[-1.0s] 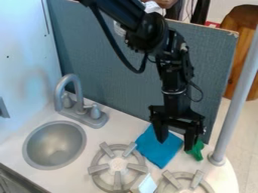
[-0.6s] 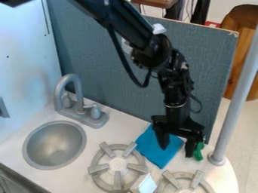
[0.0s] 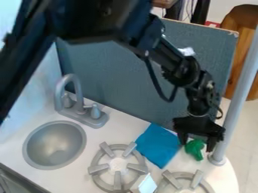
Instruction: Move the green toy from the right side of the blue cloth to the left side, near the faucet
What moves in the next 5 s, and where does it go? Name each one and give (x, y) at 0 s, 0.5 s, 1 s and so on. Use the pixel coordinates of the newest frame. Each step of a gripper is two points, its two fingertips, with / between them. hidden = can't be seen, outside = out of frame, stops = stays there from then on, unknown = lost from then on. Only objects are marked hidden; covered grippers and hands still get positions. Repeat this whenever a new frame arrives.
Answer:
green toy broccoli: (195, 149) (195, 149) (195, 149) (195, 149) (195, 149) (195, 147) (195, 145) (193, 150) (187, 140) (166, 126) (149, 118)
black robot gripper: (183, 144)/(209, 152) (181, 144)/(205, 150) (180, 145)/(204, 150) (180, 147)/(204, 150) (182, 149)/(204, 152) (183, 149)/(204, 150) (185, 148)/(203, 149) (182, 153)/(202, 154) (174, 144)/(195, 143) (154, 130)/(173, 129) (137, 122)/(155, 121)

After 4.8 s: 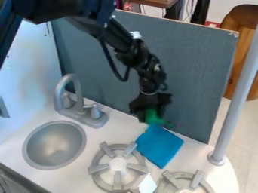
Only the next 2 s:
green toy broccoli: (154, 117) (141, 119) (128, 121) (122, 122) (122, 123)
black robot gripper: (142, 122)/(160, 120) (130, 123)/(147, 121) (118, 125)/(134, 122) (113, 126)/(130, 123) (112, 128)/(132, 124)

